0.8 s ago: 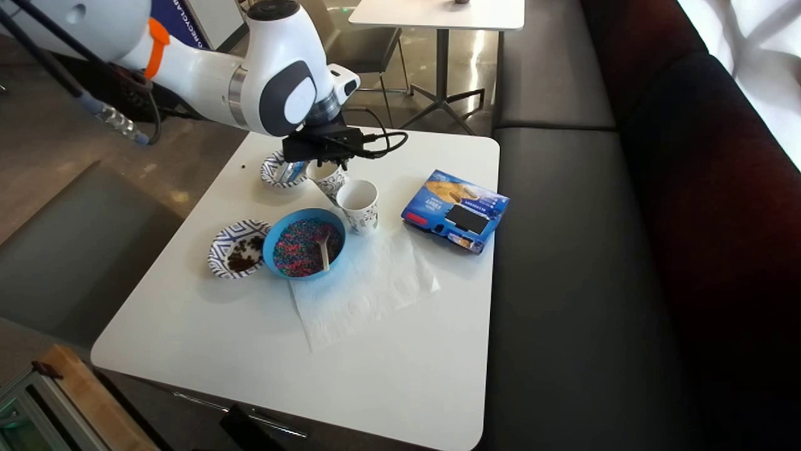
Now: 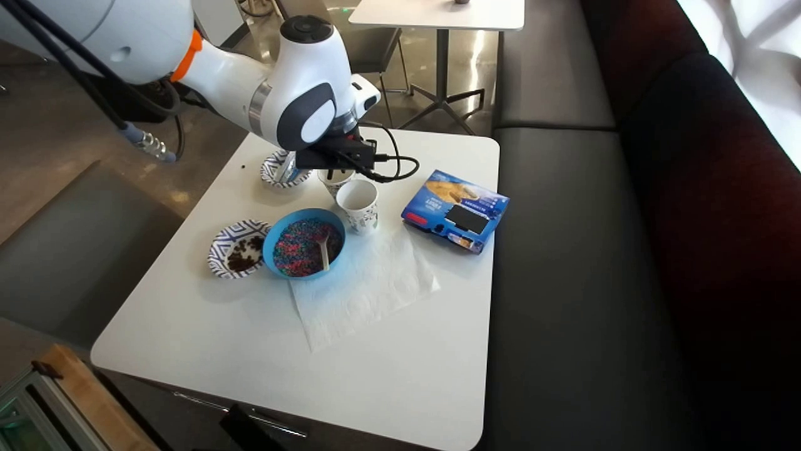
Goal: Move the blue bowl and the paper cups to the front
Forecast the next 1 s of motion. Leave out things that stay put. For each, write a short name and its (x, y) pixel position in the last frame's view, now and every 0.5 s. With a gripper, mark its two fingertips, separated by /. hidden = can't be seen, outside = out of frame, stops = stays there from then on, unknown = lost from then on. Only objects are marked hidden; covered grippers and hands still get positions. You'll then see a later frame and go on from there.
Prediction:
gripper: (358, 170)/(346, 170) (370, 151)/(337, 153) (359, 137)/(321, 135)

